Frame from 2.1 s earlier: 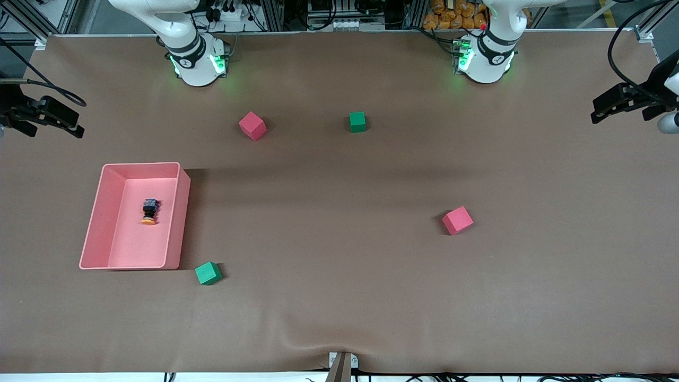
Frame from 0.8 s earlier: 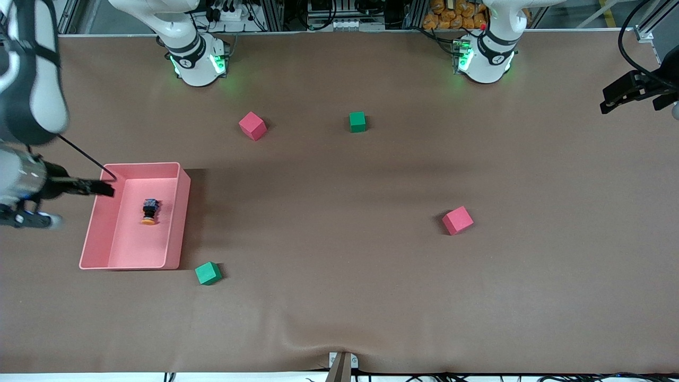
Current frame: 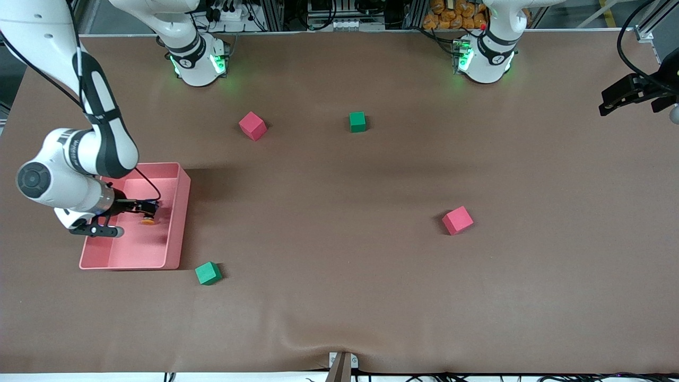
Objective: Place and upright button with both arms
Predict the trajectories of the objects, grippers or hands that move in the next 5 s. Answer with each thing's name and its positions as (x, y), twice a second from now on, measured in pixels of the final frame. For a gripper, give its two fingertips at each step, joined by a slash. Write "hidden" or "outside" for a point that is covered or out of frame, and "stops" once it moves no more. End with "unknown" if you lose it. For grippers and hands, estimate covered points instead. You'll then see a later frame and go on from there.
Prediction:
black push button with orange cap: (150, 211) (150, 211) (150, 211) (145, 210) (141, 211) (209, 213) (315, 213) (354, 202) (362, 197) stops
robot's right gripper: (124, 209)/(152, 211) (131, 213)/(158, 215) (138, 215)/(163, 217) (145, 217)/(154, 216) (124, 216)/(133, 216) (202, 222)/(213, 224) (313, 220)/(323, 220) (353, 204)/(363, 203) (353, 202)/(370, 200) (327, 216)/(357, 216) (236, 225)/(269, 235)

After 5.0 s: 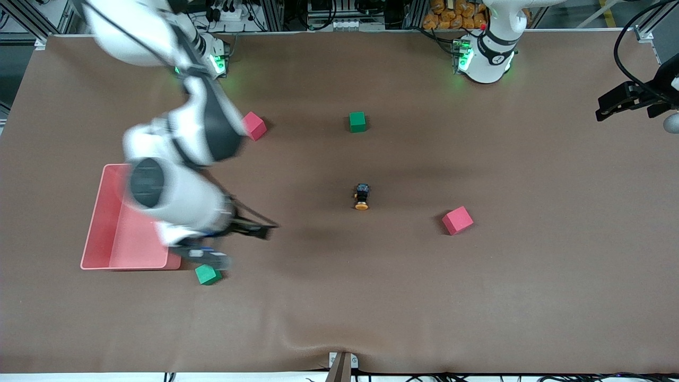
robot's left gripper: (599, 117)/(647, 113) (574, 135)/(618, 133) (522, 152)/(563, 154) (462, 171)/(499, 170) (405, 185)/(436, 178) (379, 193)/(408, 184) (357, 203)/(384, 196) (344, 194)/(372, 192) (344, 193)/(371, 192) (345, 192)/(372, 192) (348, 189)/(373, 190)
robot's right gripper: (232, 224)/(265, 234) (100, 184)/(135, 199) (27, 135)/(61, 153) (36, 133)/(70, 147) (25, 134)/(67, 139) (24, 129)/(67, 133) stops

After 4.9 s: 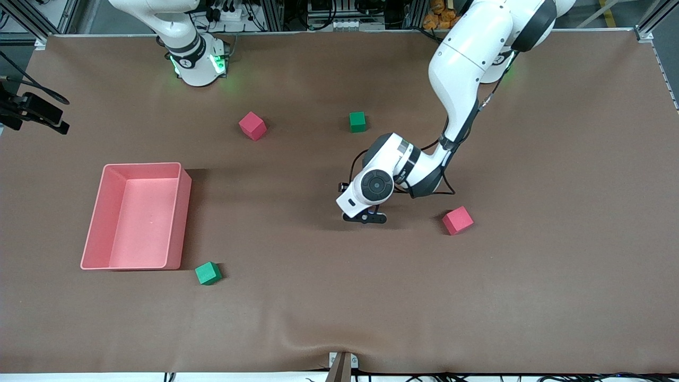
black push button with orange cap: hidden hidden hidden hidden (359, 206) (349, 206) (334, 207) (333, 210) stops
robot's left gripper: (347, 190)/(373, 191) (351, 185)/(369, 187) (353, 186)/(365, 186) (349, 191)/(361, 189) (352, 200)/(364, 196) (341, 211)/(352, 206) (328, 217)/(340, 214) (326, 221)/(338, 219) (329, 221)/(341, 219) (332, 221)/(343, 219) (328, 220)/(348, 217)

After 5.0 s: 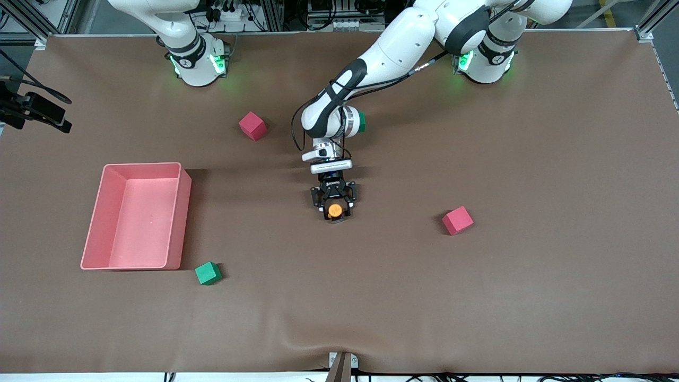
robot's left gripper: (327, 220)/(349, 216) (318, 208)/(344, 201) (302, 177)/(324, 164) (296, 155)/(316, 138) (347, 175)/(371, 152) (465, 186)/(494, 161) (573, 160)/(615, 143) (612, 143)/(659, 133) (589, 137)/(631, 125) (592, 130)/(634, 118) (600, 123)/(644, 113)

